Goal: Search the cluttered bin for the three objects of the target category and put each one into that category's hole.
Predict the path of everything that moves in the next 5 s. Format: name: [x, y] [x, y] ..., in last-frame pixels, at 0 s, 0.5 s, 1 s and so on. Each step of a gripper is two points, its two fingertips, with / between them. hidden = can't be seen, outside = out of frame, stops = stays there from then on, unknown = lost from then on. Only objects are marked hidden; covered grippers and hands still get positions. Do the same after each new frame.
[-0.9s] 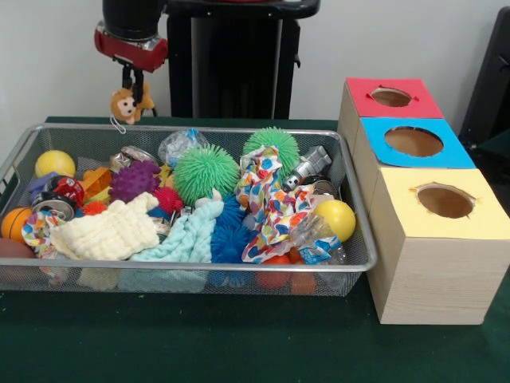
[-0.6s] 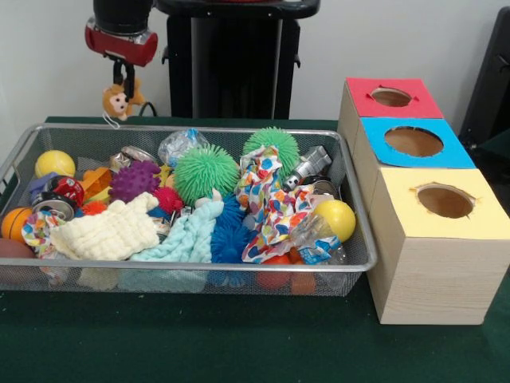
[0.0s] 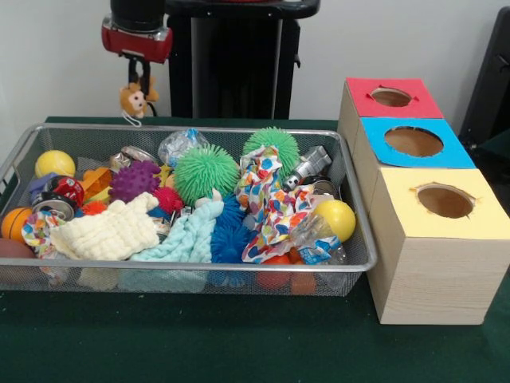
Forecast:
small orange plush monkey: [136, 98] [196, 99] [258, 97] [301, 80] [325, 73] [349, 73] [362, 74] [361, 68] [360, 54] [371, 56] [384, 66]
gripper: [145, 94]/[145, 94] [204, 94]/[204, 94] [264, 90]/[264, 90] [306, 72]/[306, 72] [328, 68]/[328, 68] [356, 68]/[356, 68] [362, 70]/[362, 70] [360, 62]/[360, 62] [361, 45]/[361, 45] [374, 52]/[374, 52] [387, 66]/[387, 66]

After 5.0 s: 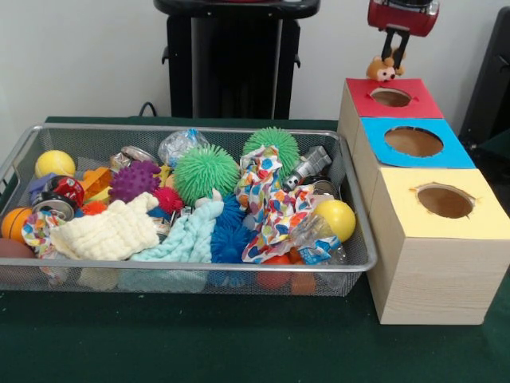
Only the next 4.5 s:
small orange plush monkey: [385, 67] [385, 69] [389, 65] [399, 57] [409, 58] [402, 59] [391, 80] [387, 93] hidden hidden
gripper: [387, 66]/[387, 66] [388, 69]/[388, 69] [388, 63]/[388, 63] [399, 51]/[399, 51] [410, 52]/[410, 52] [405, 52]/[405, 52] [388, 49]/[384, 48] [386, 51]/[359, 42] [381, 55]/[354, 46] [376, 56]/[349, 47]

